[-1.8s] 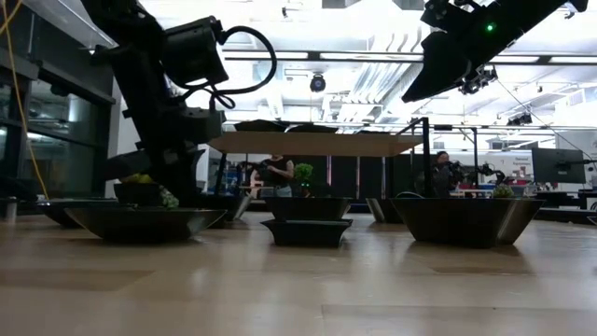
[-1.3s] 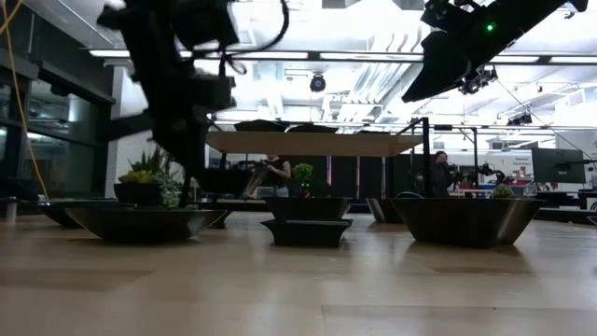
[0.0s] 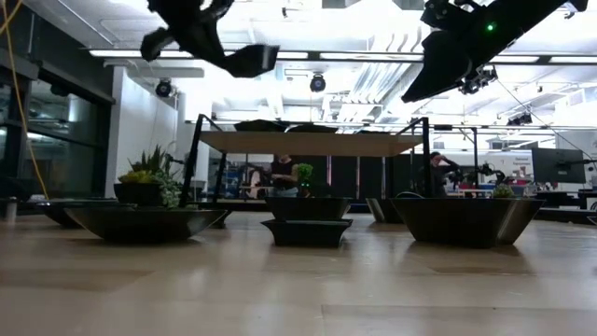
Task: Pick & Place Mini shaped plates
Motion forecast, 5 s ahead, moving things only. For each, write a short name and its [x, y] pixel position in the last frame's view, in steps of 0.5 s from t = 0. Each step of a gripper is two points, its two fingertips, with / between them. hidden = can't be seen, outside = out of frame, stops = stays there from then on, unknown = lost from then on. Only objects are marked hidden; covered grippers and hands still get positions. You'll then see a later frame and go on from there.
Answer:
black hexagonal mini bowl: [250, 61] [257, 91] [260, 106] [259, 107] [259, 109] [259, 94] [260, 106] [259, 111] [258, 113] stops
robot's left gripper: [226, 69]/[226, 69] [234, 94]/[234, 94] [237, 107]/[237, 107] [235, 108]/[235, 108] [236, 110]/[236, 110] [237, 94]/[237, 94] [237, 107]/[237, 107] [234, 111]/[234, 111] stops

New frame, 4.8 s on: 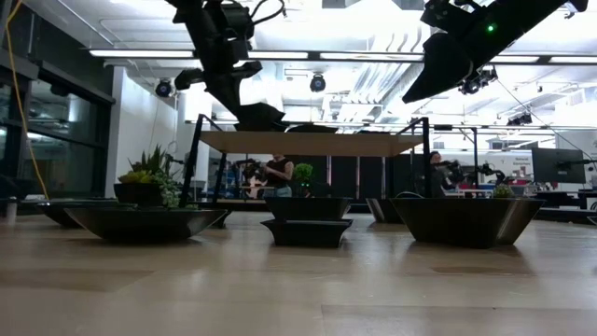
black hexagonal mini bowl: [258, 116] [258, 120] [257, 124] stops
robot's left gripper: [235, 114]/[234, 114] [235, 114]/[234, 114] [236, 114]/[230, 116] [230, 112]/[224, 114] [204, 95]/[198, 96] [154, 136]/[145, 134] [147, 144]/[144, 144] [122, 172]/[116, 171] [125, 181]/[116, 184] [125, 202]/[116, 205] [129, 202]/[120, 206]

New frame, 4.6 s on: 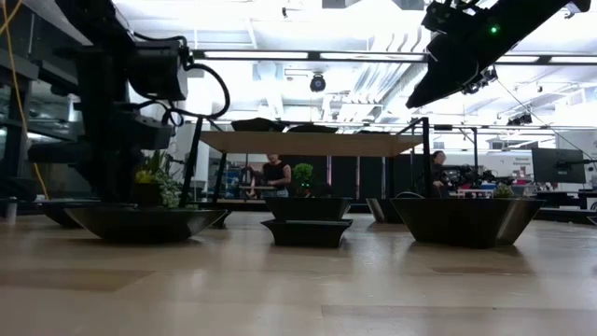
black square mini plate: hidden hidden hidden hidden hidden [155, 184] [189, 139] [215, 104] [236, 74] [241, 74] [243, 82]
robot's left gripper: [125, 202]/[116, 205] [127, 204]/[119, 208] [126, 209]/[117, 213] [123, 210]/[121, 211] [119, 208]/[119, 208] [138, 181]/[138, 181] [167, 137]/[167, 137] [210, 84]/[209, 84] [217, 71]/[217, 71] [224, 90]/[224, 90] [224, 89]/[224, 89]
robot's right gripper: [406, 108]/[412, 107] [406, 108]/[412, 107] [406, 108]/[412, 107] [406, 108]/[412, 107] [406, 108]/[412, 108] [397, 100]/[404, 102] [369, 100]/[376, 104] [337, 73]/[347, 81] [295, 44]/[307, 52] [265, 58]/[281, 63] [261, 73]/[276, 79]

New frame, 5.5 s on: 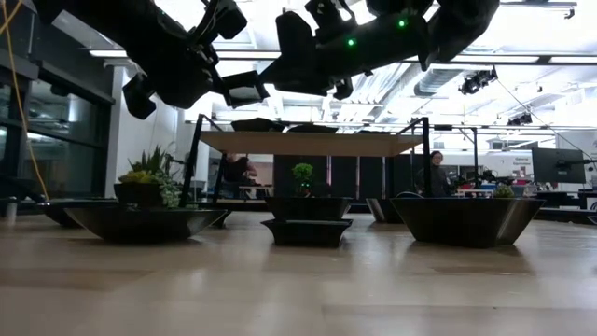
black square mini plate: [244, 90] [244, 91] [244, 91] [244, 91] [244, 91] [244, 91] [243, 92] [243, 93] [243, 93] [243, 93] [267, 89]
robot's left gripper: [224, 90]/[224, 90] [225, 91]/[225, 91] [225, 91]/[225, 91] [225, 91]/[225, 91] [225, 91]/[225, 91] [224, 91]/[224, 91] [225, 91]/[225, 91] [225, 92]/[225, 92] [225, 92]/[225, 92] [226, 92]/[224, 93] [223, 67]/[209, 78]
robot's right gripper: [259, 79]/[273, 85] [260, 82]/[270, 86] [257, 79]/[269, 85] [257, 83]/[267, 87] [251, 93]/[258, 96] [253, 91]/[260, 93] [260, 89]/[266, 91] [258, 90]/[264, 93] [260, 89]/[262, 90] [260, 88]/[260, 88] [265, 95]/[265, 95]

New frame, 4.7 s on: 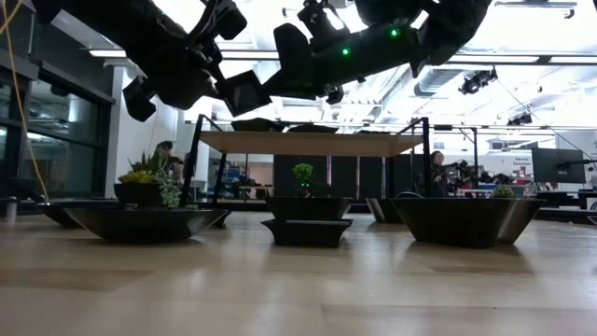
black square mini plate: [243, 93] [283, 87] [323, 80] [342, 92] [356, 108] [369, 125] [369, 127] [369, 128] stops
robot's left gripper: [228, 89]/[221, 95] [213, 47]/[202, 62] [180, 59]/[172, 75] [155, 62]/[150, 79] [151, 47]/[146, 59] [154, 41]/[147, 51] outside/[132, 4] [141, 14]/[128, 18] [143, 15]/[130, 20] [142, 16]/[130, 21] [162, 33]/[149, 37]
robot's right gripper: [260, 89]/[260, 89] [278, 94]/[278, 94] [336, 71]/[336, 71] [364, 104]/[364, 104] [378, 119]/[378, 119] [379, 122]/[379, 122] [377, 120]/[377, 120] [381, 124]/[381, 124] [378, 123]/[382, 125] [377, 112]/[383, 117] [391, 65]/[396, 70]

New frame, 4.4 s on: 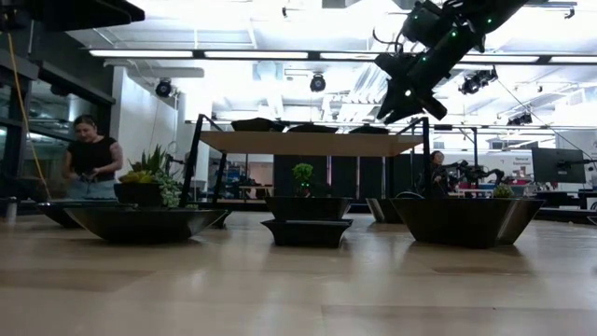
black hexagonal mini bowl: [396, 210] [396, 210] [396, 210] [396, 210] [396, 210] [396, 210] [398, 210] [399, 210] [398, 205] [393, 189] [365, 149]
robot's left gripper: [142, 16]/[130, 20] [151, 31]/[138, 35] [202, 51]/[190, 54] [179, 64]/[167, 65] [168, 62]/[156, 63] [167, 66]/[155, 68] [167, 67]/[155, 68] [167, 68]/[155, 69] [167, 68]/[155, 69] [166, 71]/[154, 72] [170, 77]/[160, 79]
robot's right gripper: [377, 119]/[383, 124] [389, 71]/[394, 77] [396, 78]/[398, 82] [408, 114]/[408, 113] [415, 190]/[407, 180] [419, 212]/[410, 198] [422, 217]/[414, 206] [426, 216]/[422, 210] [426, 214]/[425, 213] [416, 195]/[416, 195] [386, 156]/[385, 156]

